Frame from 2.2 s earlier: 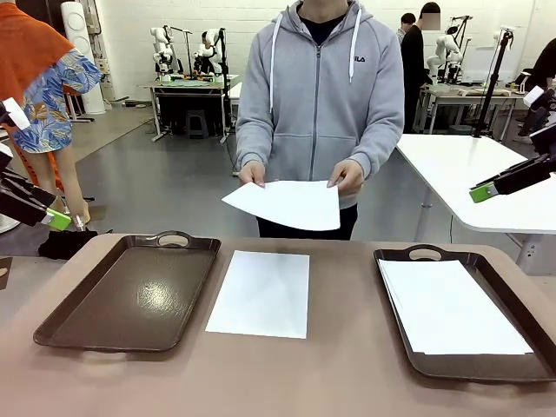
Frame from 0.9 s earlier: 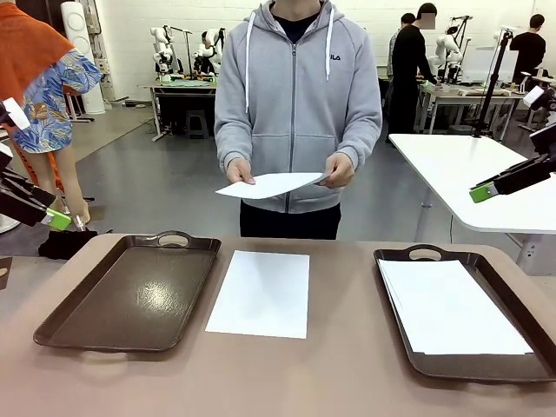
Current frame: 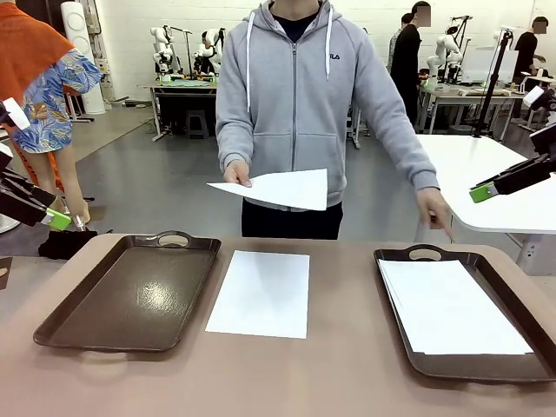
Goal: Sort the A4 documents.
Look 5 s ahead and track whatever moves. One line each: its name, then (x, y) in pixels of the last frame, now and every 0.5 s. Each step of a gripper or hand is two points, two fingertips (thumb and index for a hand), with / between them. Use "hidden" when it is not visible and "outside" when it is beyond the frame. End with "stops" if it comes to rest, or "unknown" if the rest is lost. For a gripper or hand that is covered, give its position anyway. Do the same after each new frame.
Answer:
hand on the right: (429, 226)/(453, 240) (434, 236)/(462, 251) (437, 242)/(467, 257) (433, 242)/(462, 257) (429, 241)/(458, 256) (429, 240)/(457, 254) (429, 240)/(458, 254) (429, 240)/(459, 253) (430, 238)/(460, 251) stops
robot's right gripper: (481, 191)/(473, 197) (481, 191)/(473, 197) (481, 191)/(473, 197) (481, 191)/(473, 197) (481, 190)/(473, 196) (449, 188)/(432, 185) (391, 224)/(373, 199) (344, 218)/(332, 179) (319, 222)/(308, 183) (314, 204)/(306, 166) (309, 203)/(303, 163)

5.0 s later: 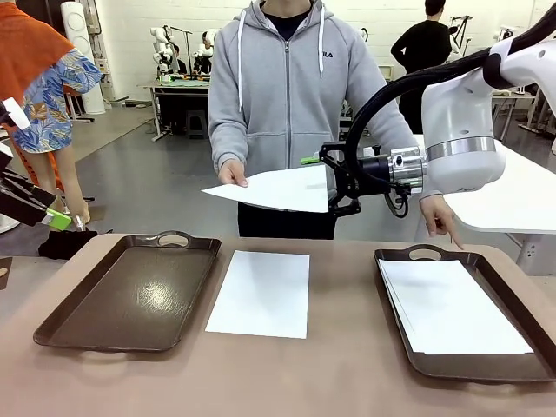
white paper sheet: (279, 189) (280, 190) (281, 193) (280, 195) (276, 200) (275, 211) (295, 213) stops
hand on the left: (247, 186)/(238, 190) (247, 187)/(238, 191) (248, 188)/(238, 192) (247, 187)/(238, 192) (245, 185)/(236, 193) (239, 195)/(237, 205) (251, 235)/(242, 239) (231, 235)/(225, 239) stops
robot's right gripper: (309, 203)/(303, 163) (310, 199)/(307, 159) (304, 198)/(303, 169) (301, 191)/(301, 180) (303, 187)/(303, 186) stops

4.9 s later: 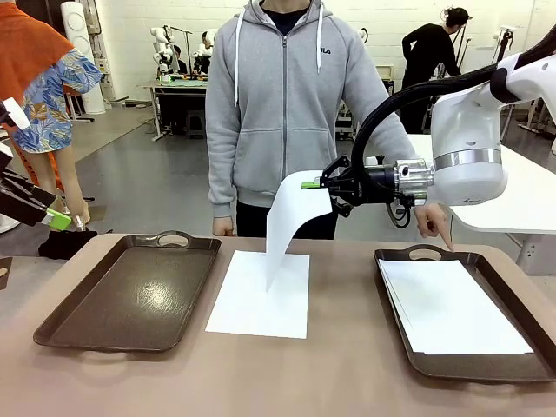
white paper sheet: (291, 213) (330, 220) (385, 231) (406, 250) (418, 265) (427, 275) (434, 283) (444, 289) (449, 298) (450, 301) (453, 301)
hand on the right: (425, 236)/(453, 251) (426, 233)/(455, 248) (428, 229)/(455, 243) stops
robot's right gripper: (303, 187)/(303, 187) (330, 192)/(330, 192) (395, 198)/(395, 197) (411, 217)/(411, 216) (422, 236)/(422, 236) (434, 247)/(434, 247) (440, 255)/(440, 254) (453, 261)/(453, 260) (455, 271)/(454, 271) (458, 277)/(458, 276) (463, 280)/(463, 280)

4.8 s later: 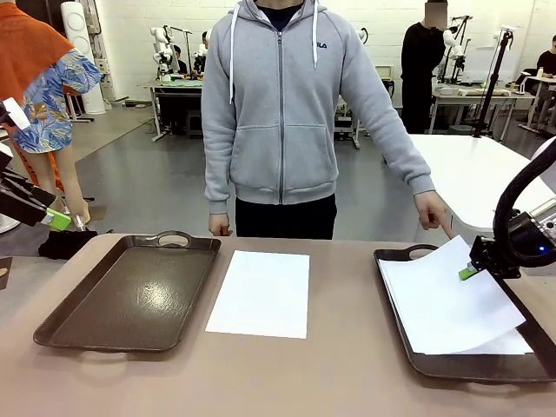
hand on the left: (227, 235)/(221, 236) (227, 235)/(221, 236) (228, 235)/(222, 236) (228, 235)/(222, 236) (230, 235)/(224, 236) (232, 235)/(226, 237) (235, 235)/(229, 237) stops
hand on the right: (426, 228)/(453, 240) (427, 229)/(455, 242) (428, 230)/(456, 243) (428, 231)/(457, 244) (429, 230)/(458, 244) (363, 218)/(371, 225) (338, 225)/(341, 228) (338, 234)/(343, 235) stops
robot's right gripper: (463, 278)/(463, 278) (466, 285)/(461, 281) (479, 286)/(461, 272) (501, 284)/(470, 265) (503, 282)/(471, 263) (503, 282)/(471, 263) (503, 282)/(471, 263) (503, 281)/(472, 263) (509, 248)/(484, 236) (512, 223)/(521, 215) (530, 185)/(550, 190)

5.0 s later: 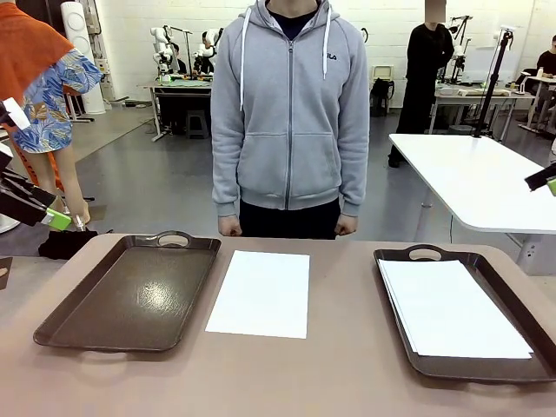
white paper sheet: (263, 294) (263, 294) (263, 294) (263, 294) (263, 294) (264, 293) (268, 290) (278, 246) (297, 209) (291, 208) (291, 201)
hand on the left: (239, 234)/(232, 236) (240, 234)/(233, 236) (238, 234)/(232, 236) (246, 233)/(239, 236) (257, 235)/(245, 241) (257, 258)/(230, 265) (248, 250)/(235, 252) (257, 222)/(246, 225) (268, 199)/(257, 201) (269, 197)/(259, 200) (272, 192)/(260, 197)
hand on the right: (336, 233)/(341, 235) (336, 234)/(341, 236) (336, 233)/(341, 235) (336, 233)/(341, 236) (337, 234)/(341, 236) (336, 233)/(341, 235) (325, 233)/(332, 237) (326, 209)/(324, 229) (321, 192)/(329, 198) (323, 195)/(331, 200) (328, 192)/(333, 199)
robot's right gripper: (530, 185)/(550, 190) (517, 178)/(525, 190) (510, 192)/(515, 210) (507, 200)/(512, 222) stops

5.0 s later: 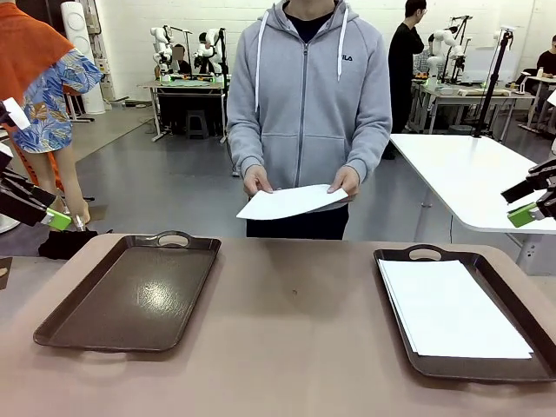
white paper sheet: (291, 201) (281, 199) (279, 195) (288, 193) stops
hand on the left: (272, 192)/(260, 197) (264, 191)/(253, 196) (240, 202)/(233, 208) (188, 215)/(175, 229) (168, 221)/(152, 237) (166, 222)/(150, 238) (165, 223)/(146, 240) (165, 226)/(143, 243) (164, 228)/(140, 246) stops
hand on the right: (328, 192)/(333, 199) (322, 190)/(321, 197) (326, 184)/(318, 194) (332, 185)/(324, 193) (336, 186)/(328, 193) (335, 186)/(333, 194) stops
robot's left gripper: (67, 224)/(55, 203) (67, 224)/(55, 203) (67, 224)/(55, 203) (67, 224)/(55, 203) (67, 224)/(55, 203) (67, 224)/(55, 203) (67, 224)/(55, 203) (73, 218)/(59, 204) (128, 197)/(112, 206) (185, 173)/(176, 199) (216, 175)/(207, 203)

